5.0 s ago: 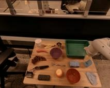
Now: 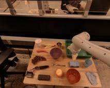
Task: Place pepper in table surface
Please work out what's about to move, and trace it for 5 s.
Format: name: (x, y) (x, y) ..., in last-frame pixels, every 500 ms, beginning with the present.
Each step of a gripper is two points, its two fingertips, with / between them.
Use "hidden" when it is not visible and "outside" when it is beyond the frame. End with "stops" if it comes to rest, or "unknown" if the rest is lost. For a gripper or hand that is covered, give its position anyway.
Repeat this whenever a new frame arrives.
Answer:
robot's right gripper: (73, 59)/(67, 48) (72, 57)/(66, 47) (70, 55)/(65, 45) (68, 54)/(64, 44) (66, 53)/(62, 43) (63, 52)/(59, 43) (62, 52)/(58, 43) (62, 53)/(58, 44) (62, 53)/(58, 44) (63, 53)/(59, 45) (57, 52)/(52, 43)

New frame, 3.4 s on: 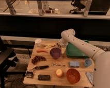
robot's right gripper: (62, 52)/(58, 43) (62, 53)/(58, 44) (63, 54)/(59, 45) (59, 52)/(54, 43) (52, 52)/(46, 43) (47, 53)/(41, 45) (43, 55)/(37, 47) (43, 55)/(37, 48) (44, 55)/(39, 47) (45, 54)/(40, 46) (46, 52)/(41, 45)

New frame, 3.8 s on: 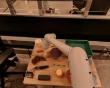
robot's right gripper: (44, 55)/(38, 48) (45, 54)/(39, 47) (46, 52)/(41, 45) (45, 53)/(40, 46) (45, 54)/(39, 48) (45, 54)/(39, 48) (45, 54)/(39, 48) (45, 54)/(39, 48) (45, 54)/(39, 48) (45, 54)/(39, 48) (45, 53)/(41, 49)

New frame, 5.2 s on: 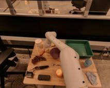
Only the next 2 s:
red chili pepper: (43, 52) (44, 51) (43, 50) (41, 48) (40, 48)
robot's right gripper: (46, 52)/(43, 49) (47, 52)/(44, 49) (46, 50)/(43, 47) (44, 49)/(42, 46) (42, 49)/(41, 46)

